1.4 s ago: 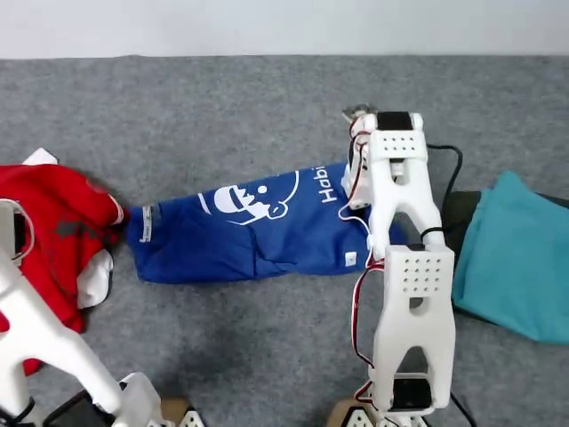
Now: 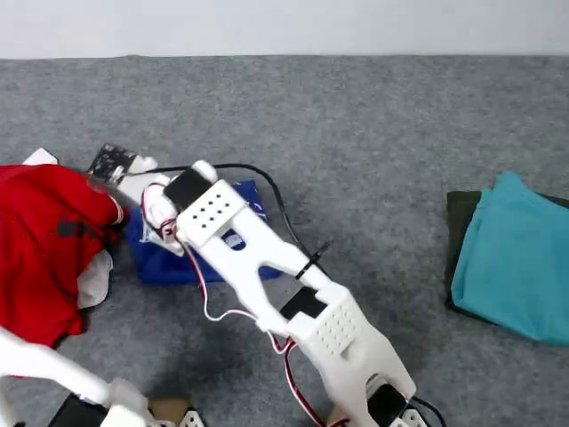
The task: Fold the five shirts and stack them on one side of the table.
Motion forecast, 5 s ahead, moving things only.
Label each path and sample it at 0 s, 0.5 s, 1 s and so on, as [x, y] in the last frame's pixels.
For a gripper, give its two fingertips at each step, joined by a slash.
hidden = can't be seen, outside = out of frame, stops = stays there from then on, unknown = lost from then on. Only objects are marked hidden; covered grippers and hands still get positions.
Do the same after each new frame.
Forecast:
blue printed shirt: [203, 236] [202, 237] [201, 238] [200, 242] [199, 250] [203, 249] [207, 245] stops
left gripper: outside outside outside outside outside outside outside outside outside [125, 236]/[104, 225] [180, 269]/[148, 256]
right gripper: [164, 244]/[172, 235] [176, 248]/[184, 239] [188, 252]/[197, 243] [192, 254]/[200, 244] [182, 253]/[190, 239] [210, 233]/[220, 220] [247, 209]/[258, 198] [256, 194]/[269, 182] [246, 185]/[261, 171] [331, 142]/[350, 131] [405, 182]/[424, 173]

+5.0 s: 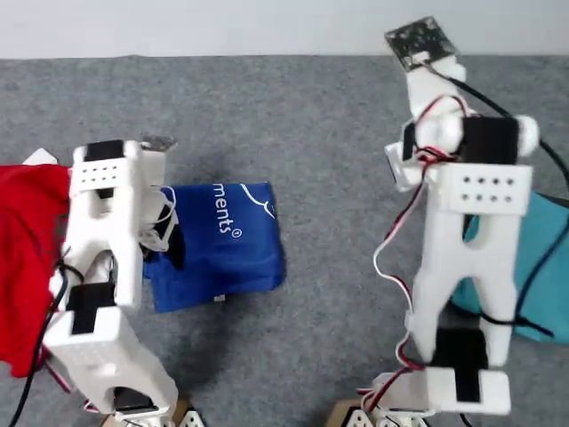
blue printed shirt: [209, 244] [209, 246] [209, 248] [209, 249] [209, 249] [209, 249] [209, 249] [209, 249] [205, 247] [198, 244] [197, 246]
left gripper: [180, 269]/[148, 256] [178, 280]/[153, 268] [176, 291]/[158, 280] [173, 281]/[158, 272] [167, 249]/[148, 241] [162, 238]/[139, 232] [160, 245]/[143, 240] [159, 252]/[146, 248] [150, 245]/[139, 243] [135, 230]/[126, 228] [127, 219]/[111, 218]
right gripper: [405, 182]/[424, 173] [409, 188]/[429, 180] [413, 194]/[433, 186] [416, 197]/[436, 190] [429, 199]/[449, 194] [444, 201]/[464, 198] [433, 199]/[452, 195] [421, 198]/[440, 192] [420, 197]/[439, 192] [426, 197]/[446, 193] [407, 196]/[427, 191]

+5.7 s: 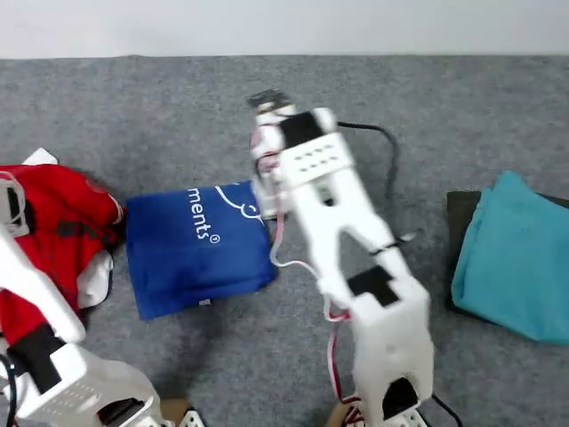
blue printed shirt: [198, 247] [198, 247] [198, 247] [218, 239] [291, 227] [314, 209] [316, 203] [316, 203] stops
left gripper: [34, 231]/[22, 230] [33, 232]/[21, 231] [33, 232]/[21, 231] [28, 233]/[18, 232] [20, 231]/[10, 231] [27, 238]/[17, 238] stops
right gripper: [266, 212]/[288, 204] [210, 231]/[235, 221] [222, 244]/[233, 238] [244, 224]/[255, 219] [322, 202]/[331, 195] [346, 178]/[352, 169] [341, 170]/[351, 159] [328, 173]/[354, 166] [313, 179]/[355, 182] [304, 186]/[351, 194] [303, 192]/[345, 201]

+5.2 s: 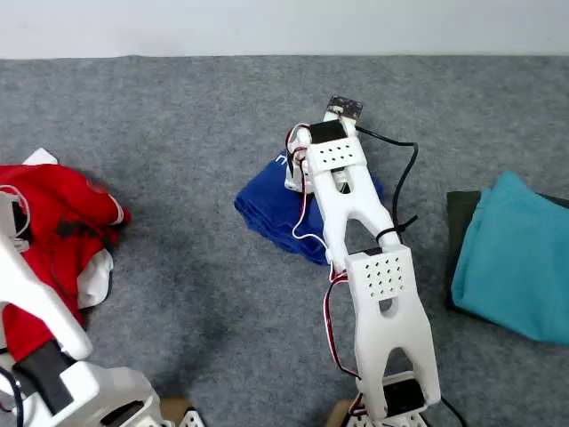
blue printed shirt: [311, 199] [317, 204] [378, 170] [426, 194] [473, 219] [521, 243] [528, 250] [528, 250] [518, 248] [522, 251] [526, 253]
left gripper: [29, 240]/[19, 240] [29, 240]/[19, 240] [29, 240]/[19, 240] [35, 237]/[24, 237] [41, 233]/[29, 234] [46, 230]/[34, 231] [46, 231]/[34, 233] [46, 231]/[34, 233] [46, 231]/[34, 233] [53, 228]/[39, 230] [59, 225]/[44, 228]
right gripper: [302, 195]/[342, 204] [325, 193]/[340, 195] [371, 159]/[384, 159] [427, 189]/[440, 190] [484, 219]/[496, 222] [541, 249]/[552, 253] [560, 256]/[567, 262] [525, 252]/[546, 258] [491, 276]/[507, 283] [510, 266]/[527, 273] [530, 256]/[547, 262]

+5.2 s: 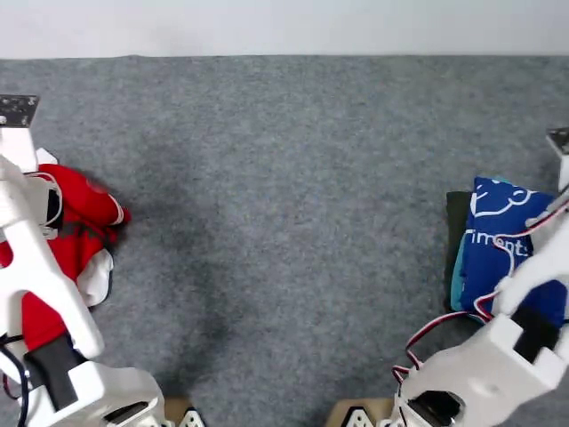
red shirt: [43, 253] [43, 253] [44, 251] [42, 237] [161, 171] [228, 234] [228, 234] [228, 234] [227, 231] [227, 216] [238, 188]
left gripper: [61, 224]/[46, 227] [57, 235]/[35, 239] [60, 246]/[38, 247] [39, 203]/[27, 206] [157, 152]/[146, 158] [222, 216]/[212, 220] [164, 184]/[144, 189] [61, 217]/[43, 222] [59, 226]/[40, 229] [62, 232]/[41, 234] [58, 235]/[40, 237]
right gripper: [538, 252]/[555, 258] [486, 260]/[504, 264] [449, 285]/[466, 286] [445, 297]/[462, 298] [446, 299]/[464, 299] [446, 299]/[464, 299] [385, 283]/[404, 276] [312, 222]/[333, 213] [282, 201]/[299, 193] [276, 159]/[287, 151] [270, 98]/[280, 91]

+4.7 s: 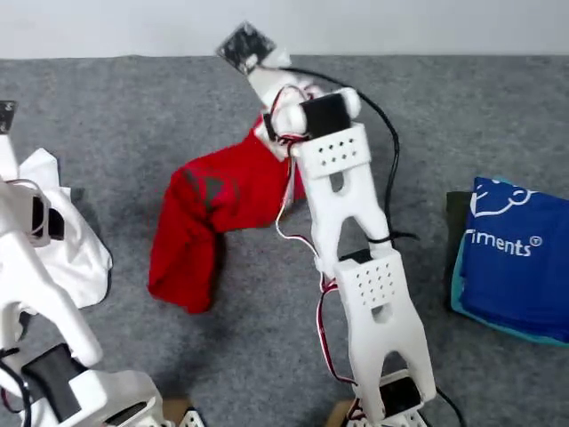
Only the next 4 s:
red shirt: [227, 210] [245, 173] [276, 185] [278, 230] [284, 257] [286, 262] stops
left gripper: [64, 234]/[42, 236] [54, 236]/[39, 238] [69, 221]/[53, 226] [88, 213]/[72, 221] [93, 217]/[76, 224] [96, 220]/[79, 227] [98, 221]/[81, 228] [100, 223]/[83, 230] [105, 231]/[87, 238]
right gripper: [273, 141]/[282, 134] [269, 69]/[278, 61] [296, 46]/[308, 39] [315, 161]/[327, 151] [355, 264]/[366, 254] [369, 276]/[382, 264] [357, 240]/[375, 226] [336, 215]/[357, 199] [273, 230]/[296, 216]

